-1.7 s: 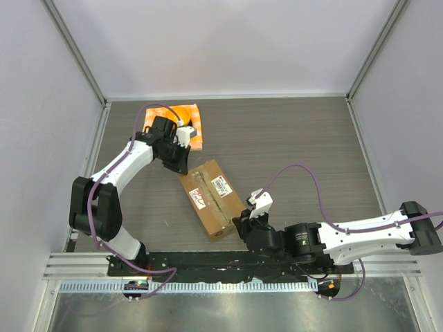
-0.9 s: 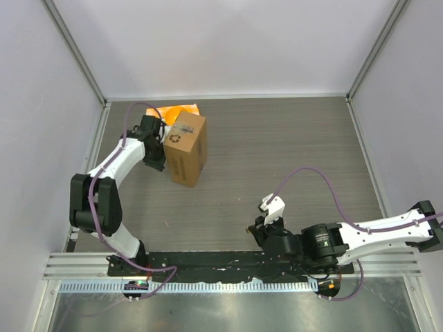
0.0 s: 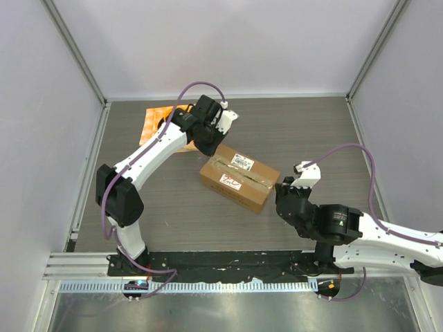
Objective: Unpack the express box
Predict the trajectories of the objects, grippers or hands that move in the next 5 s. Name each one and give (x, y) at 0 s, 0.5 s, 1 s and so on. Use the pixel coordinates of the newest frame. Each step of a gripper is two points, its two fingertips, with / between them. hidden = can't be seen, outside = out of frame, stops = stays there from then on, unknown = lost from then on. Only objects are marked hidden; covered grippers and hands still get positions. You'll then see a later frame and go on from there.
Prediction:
brown cardboard express box: (239, 178) (239, 178) (239, 178) (239, 178) (239, 178) (238, 178) (232, 179) (206, 180) (197, 181) stops
yellow utility knife: (279, 187) hidden hidden (280, 153) (264, 146) (253, 147) (247, 149) (266, 144) (263, 154) (251, 165) (250, 165)
robot's left gripper: (214, 154)/(214, 154) (222, 160)/(228, 179) (236, 154)/(237, 179) (247, 153)/(243, 178) (255, 157)/(250, 180) (252, 160)/(251, 173) (246, 165)/(246, 167) (214, 165)/(215, 166) (206, 165)/(207, 166) stops
robot's right gripper: (278, 184)/(282, 184) (292, 187)/(296, 187) (308, 160)/(311, 162) (279, 145)/(281, 147) (261, 143)/(263, 145) (247, 148)/(249, 150) (243, 148)/(245, 149) (264, 145)/(266, 147) (259, 161)/(261, 163) (249, 162)/(250, 163) (247, 162)/(248, 164)

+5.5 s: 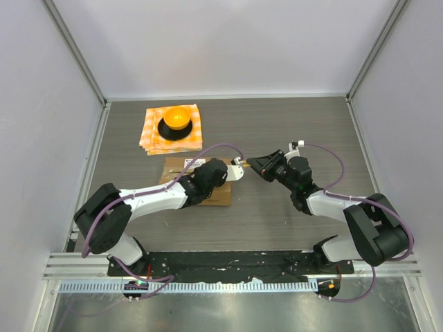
brown cardboard express box: (195, 181) (195, 181) (195, 182) (195, 182) (196, 183) (198, 185) (199, 186) (202, 186) (198, 185) (203, 188) (209, 198)
yellow utility knife: (250, 164) (249, 165) (248, 166) (248, 168) (249, 172) (250, 176) (251, 180) (251, 186) (246, 187) (247, 192) (245, 204)
robot's left gripper: (205, 166)/(205, 167) (204, 166)/(205, 167) (204, 166)/(205, 167) (204, 166)/(205, 167) (204, 166)/(205, 168) (206, 168)/(206, 169) (212, 169)/(212, 170) (214, 169)/(214, 170) (209, 169)/(209, 169) (215, 168)/(217, 173) (204, 172)/(212, 193)
robot's right gripper: (248, 161)/(249, 163) (246, 163)/(247, 164) (246, 165)/(247, 166) (245, 165)/(246, 166) (241, 166)/(242, 168) (243, 171)/(243, 173) (249, 182)/(249, 184) (250, 184)/(250, 186) (243, 184)/(243, 186) (247, 191)/(248, 193) (244, 202)/(245, 203)

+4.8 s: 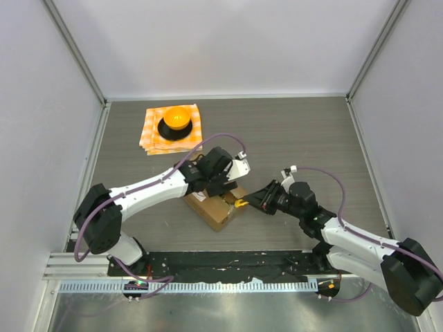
brown cardboard express box: (210, 194) (206, 205) (207, 205) (206, 205) (206, 205) (206, 201) (206, 197) (208, 200) (211, 205) (217, 201) (230, 176)
yellow utility knife: (244, 202) (248, 208) (249, 208) (249, 207) (248, 207) (247, 205) (246, 203) (247, 203) (251, 205) (254, 206) (258, 217)
robot's left gripper: (208, 164)/(216, 185) (188, 181)/(196, 198) (200, 191)/(195, 213) (216, 207)/(205, 226) (215, 209)/(207, 229) (217, 203)/(212, 224) (216, 196)/(213, 219) (208, 193)/(201, 218) (175, 191)/(178, 215) (182, 176)/(186, 199) (191, 162)/(198, 184)
robot's right gripper: (244, 199)/(245, 201) (246, 204)/(247, 206) (247, 203)/(249, 204) (247, 203)/(249, 204) (246, 203)/(248, 204) (245, 201)/(247, 201) (244, 198)/(246, 199) (241, 204)/(242, 205) (249, 202)/(251, 203) (253, 200)/(255, 201) (255, 217)/(257, 217)

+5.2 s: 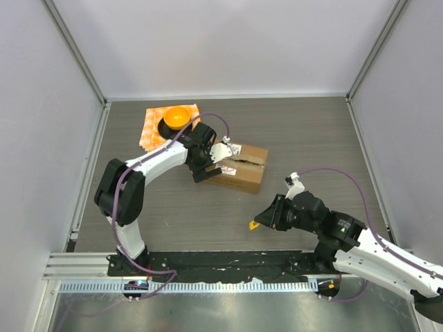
brown cardboard express box: (235, 167) (234, 162) (234, 163) (233, 163) (231, 171) (229, 177) (223, 179) stops
yellow utility knife: (259, 222) (269, 200) hidden hidden hidden hidden (253, 206) hidden hidden hidden hidden
robot's left gripper: (194, 158)/(202, 179) (192, 158)/(200, 180) (190, 162)/(201, 183) (186, 164)/(198, 184) (184, 161)/(197, 179) (186, 154)/(199, 172) (188, 150)/(201, 170) (188, 148)/(202, 165) (193, 148)/(205, 165) (197, 149)/(207, 165) (198, 149)/(207, 165)
robot's right gripper: (256, 219)/(258, 219) (271, 167)/(274, 167) (268, 129)/(271, 128) (257, 130)/(260, 130) (262, 151)/(266, 151) (260, 181)/(264, 180) (250, 198)/(253, 197) (235, 200)/(238, 198) (215, 211)/(216, 207) stops

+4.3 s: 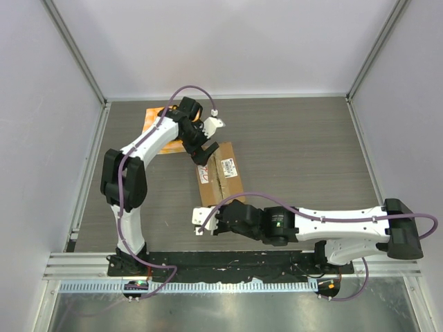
robot's right gripper: (212, 210)/(212, 207) (211, 211)/(211, 207) (214, 211)/(214, 207) (212, 212)/(213, 208) (212, 211)/(212, 207) (213, 209)/(213, 205) (214, 208)/(214, 204) (215, 209)/(216, 205) (220, 208)/(221, 204) (218, 210)/(219, 206) (204, 209)/(205, 206)

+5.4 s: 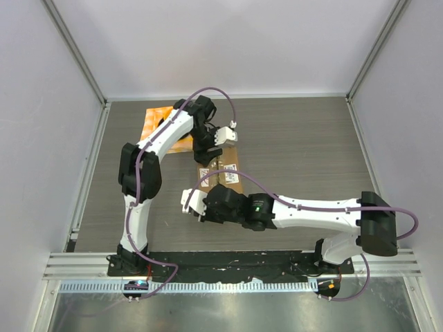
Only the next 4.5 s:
brown cardboard express box: (220, 183) (221, 184) (220, 186) (215, 189) (211, 192) (211, 195) (210, 200) (210, 200) (208, 200) (206, 200)
yellow utility knife: hidden hidden hidden hidden hidden hidden hidden (269, 154) (274, 162) hidden
robot's left gripper: (208, 153)/(208, 167) (208, 154)/(207, 168) (209, 157)/(208, 170) (210, 158)/(208, 172) (204, 158)/(200, 172) (206, 162)/(203, 175) (197, 153)/(198, 173) (197, 167)/(198, 187) (199, 168)/(203, 189) (199, 165)/(205, 185)
robot's right gripper: (204, 211)/(204, 207) (213, 211)/(214, 207) (216, 213)/(217, 209) (219, 214)/(220, 210) (239, 223)/(240, 219) (234, 213)/(235, 210) (248, 161)/(251, 159) (269, 147)/(272, 148) (265, 154)/(281, 164) (271, 153)/(293, 159)

